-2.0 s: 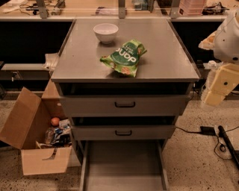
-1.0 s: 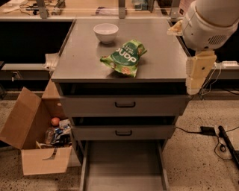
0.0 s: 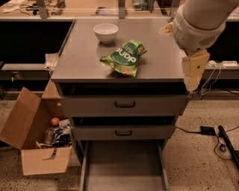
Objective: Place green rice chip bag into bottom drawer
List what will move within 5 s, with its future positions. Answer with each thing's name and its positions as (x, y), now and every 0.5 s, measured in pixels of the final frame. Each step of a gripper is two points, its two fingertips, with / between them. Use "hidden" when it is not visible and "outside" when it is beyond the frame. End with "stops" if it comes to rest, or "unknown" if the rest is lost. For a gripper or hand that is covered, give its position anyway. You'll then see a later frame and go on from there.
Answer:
green rice chip bag: (125, 59) (125, 59) (125, 59) (125, 59) (125, 59) (125, 59) (125, 59) (125, 59) (126, 59) (128, 60) (130, 61)
robot gripper with yellow fingers: (159, 32)/(190, 90) (149, 33)/(184, 81) (139, 35)/(177, 71) (131, 36)/(171, 65) (128, 35)/(166, 65) (124, 36)/(161, 65) (118, 40)/(154, 67) (119, 46)/(143, 64) (125, 48)/(137, 60) (128, 49)/(139, 62) (130, 50)/(141, 63)

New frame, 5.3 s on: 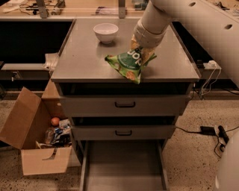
green rice chip bag: (132, 62) (134, 79) (136, 91) (137, 99) (138, 107) (143, 133) (145, 147) (143, 155) (142, 163) (142, 168) (142, 169)
robot gripper with yellow fingers: (132, 51)/(143, 64) (134, 67)/(146, 81) (136, 78)/(148, 93) (138, 86)/(149, 101) (140, 95)/(149, 110) (147, 123)/(154, 138) (149, 139)/(153, 153) (148, 148)/(150, 163) (146, 158)/(147, 172) (146, 163)/(145, 176) (146, 164)/(145, 178)

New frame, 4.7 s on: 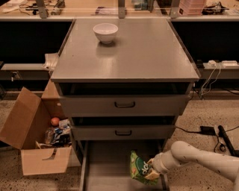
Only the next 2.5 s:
green rice chip bag: (142, 169) (142, 169) (143, 169) (143, 169) (143, 168) (135, 170)

